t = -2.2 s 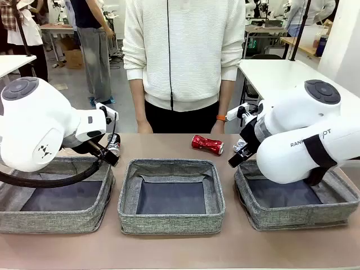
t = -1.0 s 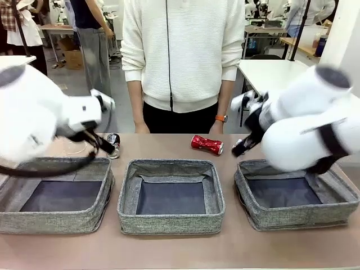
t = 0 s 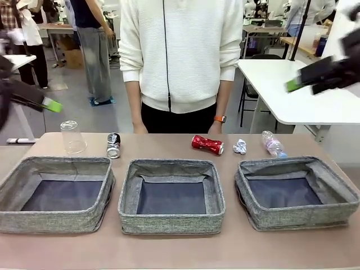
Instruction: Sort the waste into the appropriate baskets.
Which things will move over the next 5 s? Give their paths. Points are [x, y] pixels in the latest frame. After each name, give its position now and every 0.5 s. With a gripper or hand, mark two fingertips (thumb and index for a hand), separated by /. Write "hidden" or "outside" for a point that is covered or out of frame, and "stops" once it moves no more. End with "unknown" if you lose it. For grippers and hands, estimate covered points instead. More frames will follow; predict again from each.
hand on the right: [208, 140]/[212, 148] [208, 139]/[212, 147] [217, 132]/[220, 140] [239, 118]/[245, 127] [252, 113]/[266, 125] [252, 113]/[266, 125] [252, 113]/[267, 124] [252, 112]/[266, 124] [250, 111]/[264, 123] [248, 112]/[262, 124] [247, 113]/[261, 125]
robot's left gripper: [55, 109]/[43, 108] outside outside stops
robot's right gripper: [312, 92]/[290, 86] outside outside outside outside outside [297, 146]/[279, 139] [297, 147]/[278, 142] [294, 140]/[275, 139] [280, 144]/[261, 143] [276, 148]/[258, 146]

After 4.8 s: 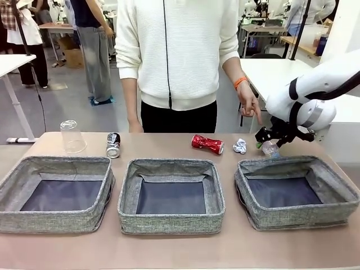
clear plastic bottle with blue cap: [269, 146] [271, 145] [268, 145] [272, 144] [280, 139] [291, 122] [295, 127] [264, 95] [239, 76] [218, 64] [197, 52]
hand on the left: [143, 137]/[138, 145] [143, 137]/[138, 145] [144, 138]/[139, 146] [145, 138]/[140, 146] [148, 138]/[144, 146] [154, 138]/[149, 145] [143, 140]/[139, 148] [138, 141]/[134, 148] [135, 141]/[131, 148] stops
hand on the right: [247, 113]/[261, 125] [247, 114]/[260, 125] [247, 114]/[260, 126] [247, 114]/[260, 125] [244, 114]/[256, 125] [237, 117]/[241, 125] [218, 135]/[220, 143] [212, 138]/[215, 146] [210, 139]/[213, 147] stops
robot's right gripper: [277, 147]/[258, 146] [276, 148]/[258, 146] [269, 149]/[263, 149] [272, 149]/[266, 148] [272, 150]/[272, 150] [279, 128]/[279, 128] [288, 140]/[288, 140] [267, 130]/[267, 130] [210, 72]/[210, 72] [201, 73]/[201, 73] [191, 73]/[191, 73]

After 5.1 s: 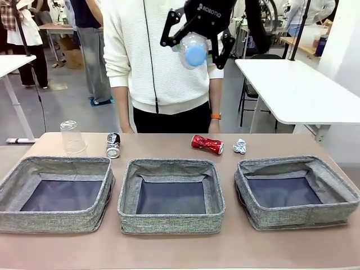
clear plastic bottle with blue cap: [193, 49] [187, 47] [187, 47] [187, 47] [187, 47] [187, 47] [164, 64] [125, 91] [55, 155] [52, 156] [54, 172]
hand on the left: [134, 141]/[130, 148] [141, 141]/[137, 148] [153, 140]/[148, 147] [157, 133]/[153, 139] [136, 113]/[127, 123] [112, 118]/[93, 132] [102, 126]/[78, 141] [103, 125]/[79, 140] [103, 125]/[82, 141] [101, 126]/[79, 141] [101, 127]/[79, 142]
hand on the right: [209, 139]/[212, 147] [214, 140]/[217, 148] [219, 141]/[222, 148] [217, 141]/[220, 148] [218, 141]/[220, 148] [220, 140]/[223, 148] [222, 140]/[225, 148] [223, 141]/[226, 148] [222, 141]/[225, 148] [220, 140]/[223, 148] [219, 140]/[222, 148]
robot's right gripper: [187, 72]/[187, 72] [182, 70]/[182, 70] [182, 70]/[182, 70] [182, 70]/[182, 70] [182, 70]/[182, 70] [182, 70]/[182, 70] [182, 70]/[182, 70] [118, 108]/[118, 108] [48, 166]/[48, 166] [46, 165]/[46, 165] [57, 161]/[46, 165]

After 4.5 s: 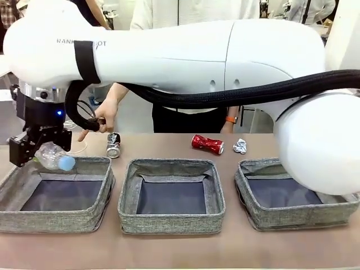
clear plastic bottle with blue cap: [52, 156] [54, 172] [56, 189] [59, 198] stops
hand on the left: [101, 126]/[79, 141] [101, 127]/[79, 142] [101, 129]/[80, 143] [104, 128]/[83, 142] [124, 126]/[111, 138] [145, 133]/[142, 140] [138, 140]/[134, 148] stops
hand on the right: [220, 140]/[223, 148] [219, 140]/[222, 148] [217, 140]/[220, 148] [214, 140]/[217, 148] [208, 140]/[212, 148] [204, 140]/[208, 148] [204, 140]/[207, 148] [203, 139]/[207, 147] stops
robot's right gripper: [46, 165]/[46, 165] [57, 161]/[46, 165] [71, 155]/[50, 163] [78, 151]/[46, 162] [93, 131]/[60, 133] [174, 133]/[146, 120] [165, 128]/[137, 116] [241, 99]/[241, 61] [326, 132]/[344, 96] [336, 145]/[354, 114] [332, 145]/[350, 114]

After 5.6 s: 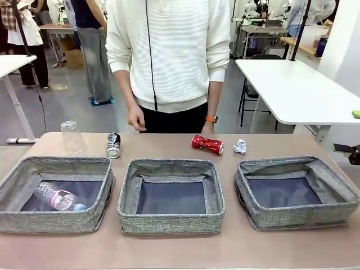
hand on the left: [143, 125]/[145, 130] [138, 119]/[130, 129] [134, 114]/[119, 127] stops
robot's left gripper: outside outside outside [52, 95]/[48, 98] [91, 117]/[79, 110] [76, 118]/[59, 116] [114, 133]/[88, 133] [123, 139]/[99, 139] [119, 139]/[96, 139] [118, 150]/[95, 152] [121, 151]/[99, 154]

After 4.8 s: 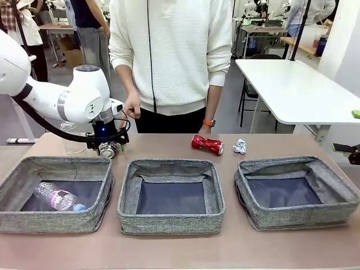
black and silver can: [109, 147] [109, 147] [112, 147] [112, 146] [100, 137] [59, 124] [51, 132] [103, 85] [183, 30] [201, 31] [199, 33]
hand on the left: [134, 115]/[120, 129] [134, 116]/[119, 129] [133, 115]/[119, 128] [133, 115]/[118, 128] [132, 115]/[120, 128] [132, 138]/[127, 146] [136, 141]/[132, 148] [145, 139]/[141, 145] [182, 131]/[174, 135] [172, 127]/[165, 132] [170, 127]/[161, 135]
hand on the right: [197, 141]/[201, 149] [197, 141]/[200, 148] [196, 140]/[199, 148] [195, 140]/[199, 148] [195, 140]/[199, 147] [198, 139]/[201, 147] [203, 139]/[206, 147] [202, 137]/[205, 145] [190, 134]/[193, 143] [196, 136]/[198, 145] [197, 136]/[198, 145]
robot's left gripper: [121, 150]/[99, 153] [120, 151]/[101, 154] [113, 151]/[110, 152] [116, 151]/[107, 152] [105, 140]/[95, 141] [73, 126]/[58, 128] [63, 135]/[47, 136] [115, 90]/[95, 94] [203, 40]/[179, 47] [213, 41]/[189, 48] [198, 53]/[176, 58]

